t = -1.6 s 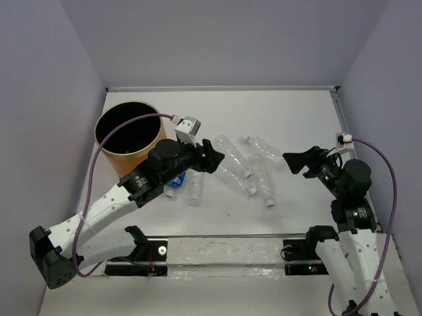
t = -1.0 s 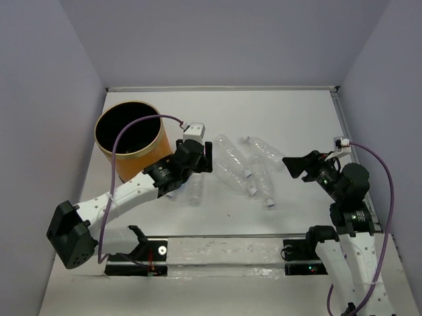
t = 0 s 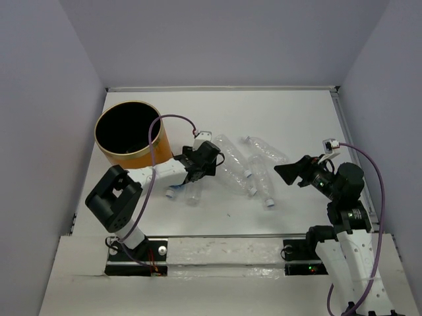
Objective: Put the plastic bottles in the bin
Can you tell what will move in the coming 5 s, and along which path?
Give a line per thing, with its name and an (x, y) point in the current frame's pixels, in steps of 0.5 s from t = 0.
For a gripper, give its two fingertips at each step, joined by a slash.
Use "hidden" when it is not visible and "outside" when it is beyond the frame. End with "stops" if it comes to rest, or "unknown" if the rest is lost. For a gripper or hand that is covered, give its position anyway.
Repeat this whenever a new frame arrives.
clear plastic bottle: (195, 182) (195, 181) (194, 180) (194, 181) (193, 178) (178, 149) (150, 95) hidden hidden hidden hidden
robot's left gripper: (191, 165)/(209, 167) (193, 166)/(208, 167) (193, 165)/(208, 166) (193, 165)/(207, 166) (189, 164)/(203, 164) (184, 143)/(200, 143) (135, 81)/(154, 75) (105, 100)/(120, 91) (107, 108)/(131, 95) (133, 134)/(156, 133) (141, 140)/(164, 142)
robot's right gripper: (275, 166)/(287, 165) (275, 166)/(287, 165) (274, 166)/(286, 165) (274, 167)/(286, 165) (274, 167)/(285, 165) (273, 165)/(284, 162) (258, 169)/(267, 165) (216, 168)/(229, 163) (189, 150)/(206, 151) (180, 149)/(198, 154) (176, 153)/(189, 158)

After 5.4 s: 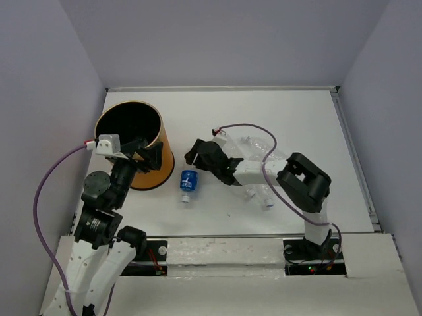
blue-label plastic bottle: (190, 176) (181, 109) (144, 94) (146, 121) (147, 134) (147, 130) (146, 126) stops
clear plastic bottle: (233, 176) (233, 176) (233, 176) (233, 176) (233, 177) (233, 177) (234, 177) (227, 186) (203, 167) (175, 137) (140, 119)
robot's left gripper: (138, 140)/(162, 141) (124, 144)/(147, 140) (132, 172)/(151, 165) (162, 179)/(179, 174) (194, 184)/(211, 179) (205, 177)/(222, 168) (211, 173)/(227, 164) (211, 173)/(222, 166) (197, 178)/(210, 174) (151, 127)/(167, 121) (112, 106)/(128, 96)
robot's right gripper: (187, 154)/(199, 158) (175, 81)/(191, 81) (132, 72)/(147, 67) (142, 107)/(157, 95) (235, 137)/(236, 137) (241, 156)/(253, 154) (243, 170)/(259, 167) (247, 169)/(265, 169) (249, 168)/(265, 167) (254, 174)/(263, 174) (256, 166)/(265, 165)

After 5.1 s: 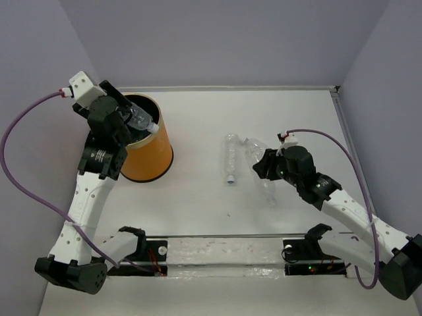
clear plastic bottle: (131, 115) (117, 111) (122, 134) (125, 135) (127, 135) (129, 134) (130, 134) (130, 134) (130, 134) hidden hidden
clear plastic bottle: (265, 180) (242, 163) (183, 111) (139, 82) (137, 97) (135, 111) (134, 117) (134, 117) (134, 117) hidden hidden
clear plastic bottle: (231, 158) (234, 158) (234, 159) (233, 159) (233, 159) (233, 159) (233, 160) (230, 161) (223, 157) (180, 132) (131, 112)
clear bottle with blue-topped cap: (265, 151) (265, 152) (264, 153) (264, 153) (264, 153) (264, 153) (264, 153) (265, 153) (264, 151) (252, 147) (233, 145)
robot's left gripper: (98, 102)/(113, 90) (81, 107)/(98, 91) (80, 111)/(102, 92) (94, 107)/(115, 93) (89, 98)/(111, 88) (198, 117)/(218, 112) (211, 146)/(231, 140) (214, 147)/(231, 143) (209, 146)/(221, 144) (171, 88)/(186, 83) (89, 87)/(103, 76)
robot's right gripper: (253, 166)/(263, 165) (233, 159)/(242, 157) (174, 100)/(183, 96) (128, 71)/(137, 65) (128, 108)/(143, 95) (266, 117)/(266, 117) (263, 129)/(281, 128) (256, 140)/(272, 134) (245, 151)/(255, 146) (244, 134)/(255, 129) (215, 139)/(224, 132)

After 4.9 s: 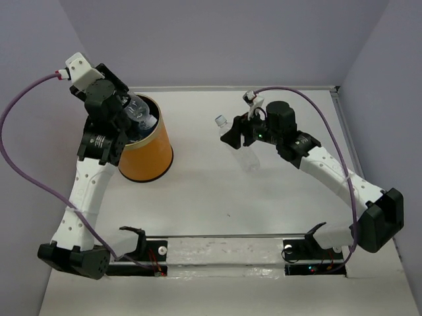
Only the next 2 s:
clear plastic bottle: (133, 107) (126, 121) (118, 127) stops
clear bottle with blue-topped cap: (239, 144) (200, 131) (150, 98) (133, 105) (129, 120)
robot's left gripper: (95, 85)/(109, 75) (85, 105)/(106, 88) (72, 94)/(96, 77) (82, 93)/(105, 80) (76, 97)/(100, 83)
robot's right gripper: (221, 138)/(231, 131) (193, 126)/(202, 119) (138, 88)/(147, 79) (118, 105)/(133, 91) (133, 103)/(145, 89)

